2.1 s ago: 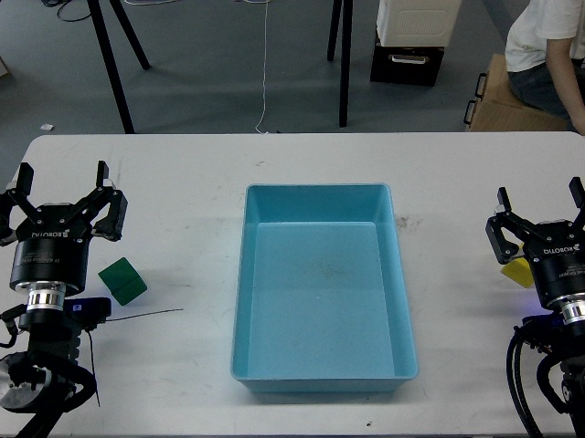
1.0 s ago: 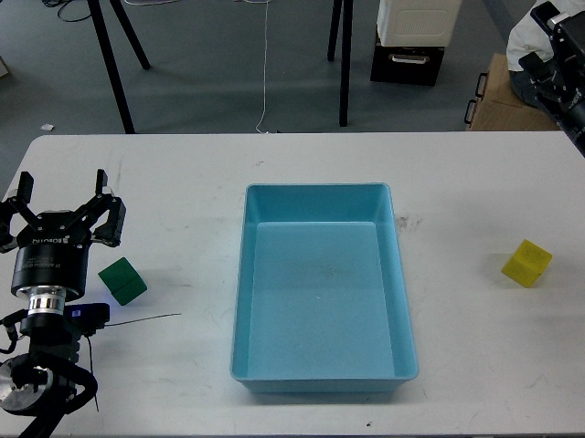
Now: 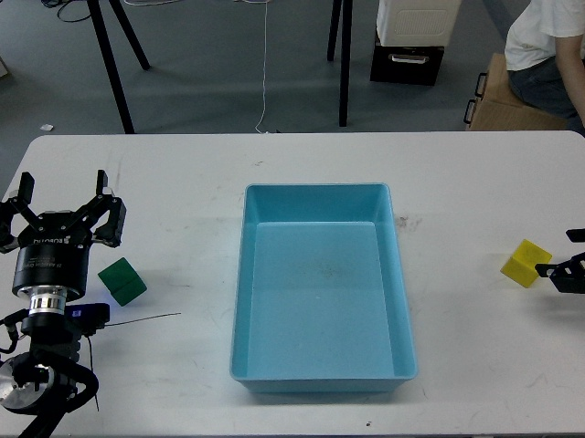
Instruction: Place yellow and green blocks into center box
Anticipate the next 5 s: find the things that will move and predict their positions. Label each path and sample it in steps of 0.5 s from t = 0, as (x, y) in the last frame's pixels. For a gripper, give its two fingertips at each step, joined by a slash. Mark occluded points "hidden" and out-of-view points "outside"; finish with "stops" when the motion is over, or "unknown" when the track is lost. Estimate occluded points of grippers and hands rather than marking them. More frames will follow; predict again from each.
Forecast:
yellow block: (527, 264) (527, 264) (527, 263) (528, 241) (442, 115) (322, 196) (315, 273) (324, 284) stops
robot's left gripper: (36, 175)/(105, 174) (38, 177)/(106, 175) (38, 177)/(106, 175) (38, 177)/(106, 175) (37, 176)/(105, 175) (33, 174)/(101, 172) (28, 156)/(98, 155) (5, 116)/(84, 130) outside (59, 62)/(26, 62) (133, 225)/(98, 190)
robot's right gripper: (539, 267)/(568, 236) (528, 270)/(557, 240) (513, 266)/(535, 243) (523, 234)/(524, 233) (404, 89)/(405, 88) (309, 221)/(309, 219) (316, 293)/(310, 256) (303, 270)/(308, 220) (177, 110)/(211, 76) outside outside

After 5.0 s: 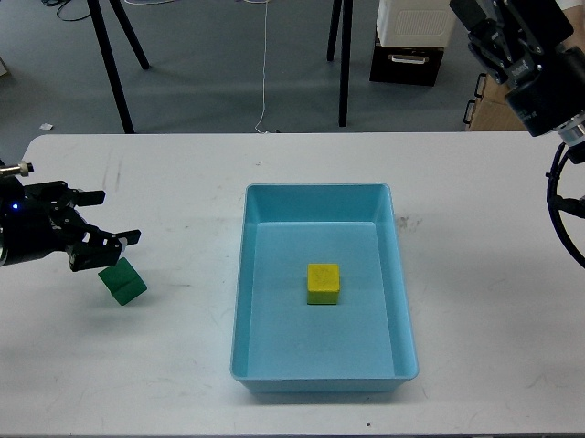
green block: (122, 281) (122, 281) (122, 281) (123, 269) (125, 251) (138, 212) (240, 232) (335, 252) (319, 270) (329, 269) (335, 274)
robot's left gripper: (133, 228)/(99, 193) (128, 270)/(100, 231) (127, 284)/(99, 247) (135, 284)/(110, 252) (125, 276)/(118, 267) (127, 190)/(122, 184) (271, 175)/(268, 165) (343, 250)/(341, 237) (323, 273)/(320, 252) (335, 283)/(327, 240) (341, 268)/(328, 215)

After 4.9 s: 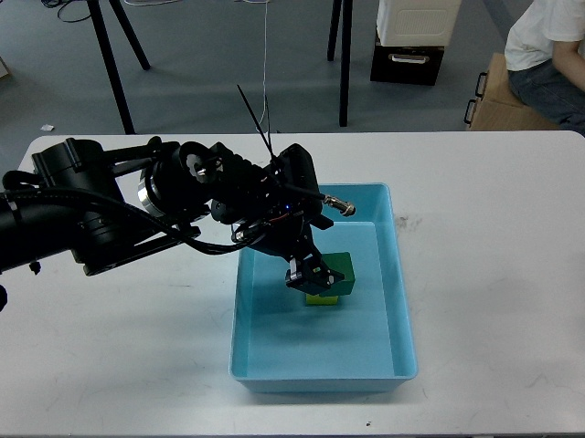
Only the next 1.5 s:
robot's left gripper: (341, 274)/(330, 221) (381, 137)/(347, 119) (213, 84)/(237, 137) (93, 139)/(157, 153)
robot's right gripper: outside outside outside/(576, 100) (583, 141)/(515, 152)

